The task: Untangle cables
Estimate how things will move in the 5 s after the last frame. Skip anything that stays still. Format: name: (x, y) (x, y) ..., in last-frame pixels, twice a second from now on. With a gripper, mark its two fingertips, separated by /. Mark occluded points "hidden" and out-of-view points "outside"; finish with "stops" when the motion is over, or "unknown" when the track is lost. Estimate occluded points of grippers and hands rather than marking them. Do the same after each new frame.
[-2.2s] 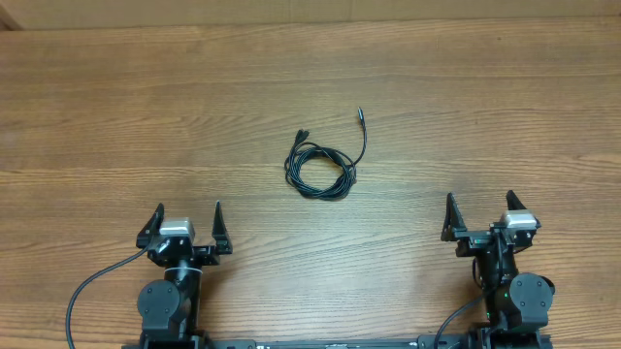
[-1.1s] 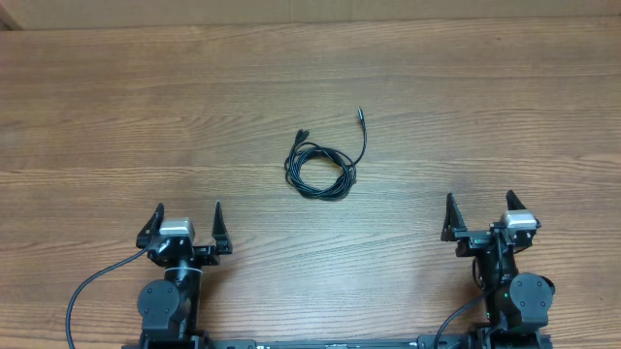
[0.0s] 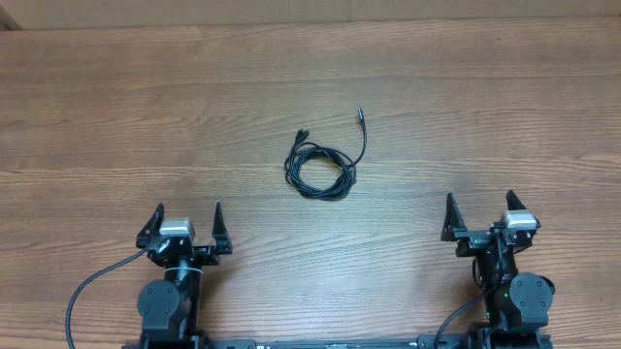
robot's left gripper: (163, 207)/(216, 204) (163, 207)/(216, 204) (163, 207)/(216, 204) (163, 207)/(216, 204) (162, 206)/(215, 204) (164, 205)/(218, 206) (153, 183)/(214, 189) (227, 119)/(282, 139) (298, 120)/(321, 134) (308, 142)/(319, 156) (311, 149)/(318, 157)
robot's right gripper: (453, 195)/(506, 193) (453, 195)/(506, 193) (453, 195)/(506, 193) (453, 195)/(506, 193) (449, 196)/(502, 191) (426, 210)/(471, 197) (433, 222)/(478, 206) (437, 174)/(483, 178) (418, 154)/(456, 165) (419, 156)/(458, 166) (422, 153)/(463, 163)

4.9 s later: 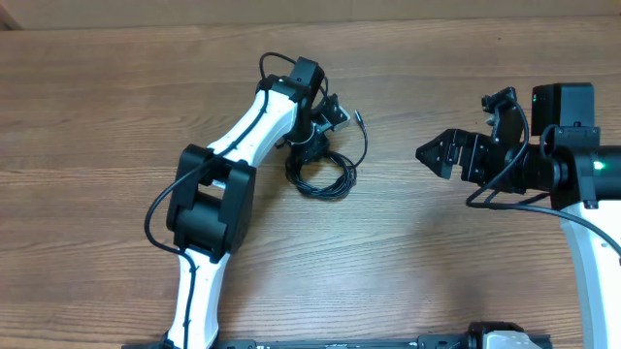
black coiled cable bundle: (323, 169) (323, 169) (323, 170) (323, 169) (329, 166) (336, 164) (335, 161) stops
robot's left gripper: (311, 149)/(319, 158) (308, 123)/(324, 142) (306, 141)/(316, 155) (304, 141)/(313, 151) (310, 139)/(317, 148) (315, 139)/(315, 139) (350, 107)/(350, 107) (197, 66)/(199, 65) (174, 76)/(194, 66) stops
robot's right gripper: (421, 154)/(462, 164) (422, 152)/(463, 162) (422, 152)/(463, 162) (422, 152)/(463, 162) (422, 152)/(463, 162) (421, 149)/(462, 159) (417, 134)/(450, 150) (344, 125)/(370, 144) (314, 131)/(330, 146) (303, 136)/(316, 150) (301, 134)/(312, 144)

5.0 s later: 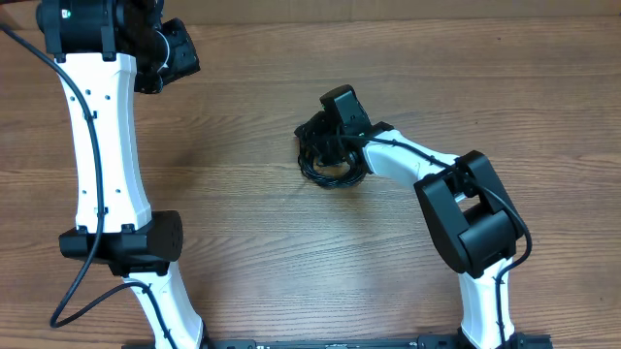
black coiled cable bundle: (332, 159) (344, 172) (339, 181) (350, 184) (351, 176) (365, 173) (368, 176) (373, 182) (384, 188) (349, 165) (311, 141)
robot's left gripper: (175, 76)/(195, 66) (182, 75)/(200, 67) (245, 75)/(260, 73) (309, 119)/(323, 120) (309, 119)/(319, 119) (273, 118)/(289, 120) (315, 158)/(337, 156) (356, 157)/(381, 154) (378, 168)/(378, 167) (317, 151)/(317, 151) (294, 137)/(294, 137)
robot's right gripper: (301, 134)/(312, 144) (314, 162)/(314, 162) (334, 166)/(334, 166) (354, 151)/(354, 151) (371, 141)/(371, 141) (373, 140)/(373, 140) (373, 140)/(373, 140) (373, 142)/(373, 142) (377, 145)/(377, 145) (470, 161)/(470, 161) (474, 152)/(480, 157)

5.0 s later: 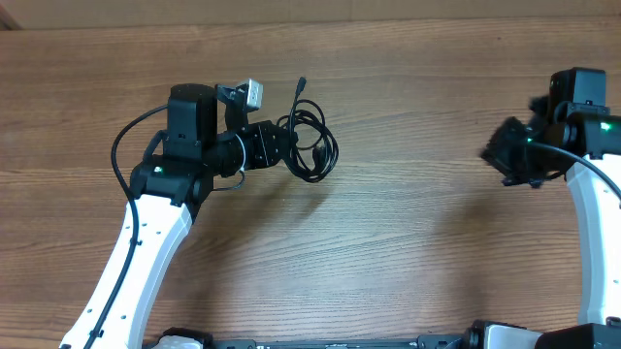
black coiled cable bundle: (310, 141) (327, 159) (337, 171) (340, 171) (336, 148) (332, 149) (332, 152) (329, 156) (329, 162) (326, 167) (313, 166)
robot's left gripper: (293, 137)/(293, 137) (309, 152)/(310, 152) (316, 158)/(316, 158) (318, 161)/(318, 161) (296, 134)/(296, 134) (297, 148)/(297, 148) (300, 152)/(300, 152) (300, 152)/(300, 151) (302, 156)/(302, 155) (302, 156)/(302, 155) (290, 156)/(290, 155)
robot's right gripper: (483, 156)/(487, 159) (381, 125)/(403, 129) (344, 138)/(366, 136) (362, 132)/(362, 132) (460, 163)/(460, 163) (444, 170)/(444, 170) (411, 137)/(411, 137) (382, 136)/(385, 136) (396, 132)/(434, 147) (375, 152)/(413, 152) (361, 182)/(385, 176)

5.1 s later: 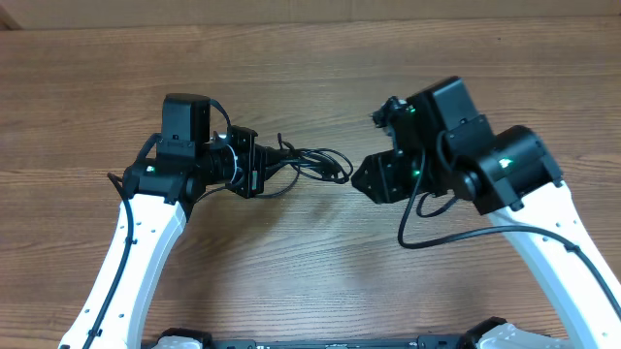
black coiled cable bundle: (310, 166) (305, 165) (301, 162) (296, 165) (285, 187) (274, 195) (268, 179) (263, 170) (255, 183) (242, 205) (240, 204)
robot's left gripper: (287, 156)/(287, 155) (285, 157)/(285, 156) (287, 157)/(287, 157) (278, 154)/(278, 153) (281, 190)/(281, 190) (274, 210)/(306, 197) (282, 131)/(332, 119) (261, 112)/(288, 123) (260, 146)/(280, 159) (269, 171)/(270, 172) (250, 100)/(255, 102)
robot's right gripper: (356, 183)/(378, 176) (333, 188)/(349, 183) (326, 178)/(340, 174) (350, 188)/(350, 188) (388, 178)/(388, 178) (400, 178)/(404, 179) (393, 177)/(411, 180) (387, 175)/(415, 180) stops

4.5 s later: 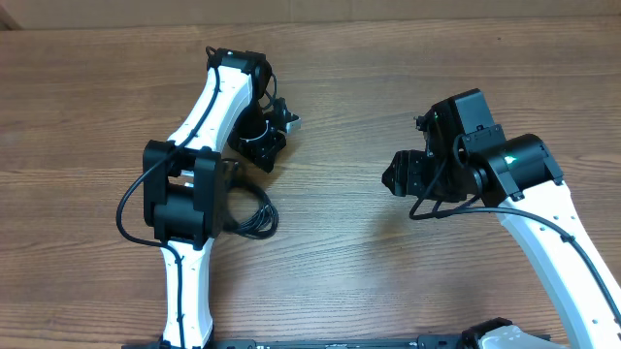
black coiled cable bundle: (243, 206) (241, 204) (240, 204) (241, 205) (244, 208) (253, 215) (265, 217) (274, 191) (278, 170) (283, 182) (290, 199)
robot's left gripper: (269, 171)/(270, 171) (255, 104)/(259, 106) (231, 151)/(243, 153) (249, 209)/(260, 212) (248, 222)/(254, 223) (247, 226)/(264, 227) (275, 231)/(275, 231) (289, 165)/(289, 165) (289, 161)/(289, 161) (297, 166)/(297, 166) (295, 147)/(296, 147)
robot's right gripper: (388, 180)/(417, 185) (387, 180)/(417, 184) (387, 179)/(419, 183) (387, 179)/(420, 182) (387, 181)/(420, 184) (383, 177)/(415, 180) (379, 177)/(411, 182) (361, 168)/(389, 176) (322, 166)/(348, 165) (326, 163)/(329, 164) (356, 147)/(359, 149)

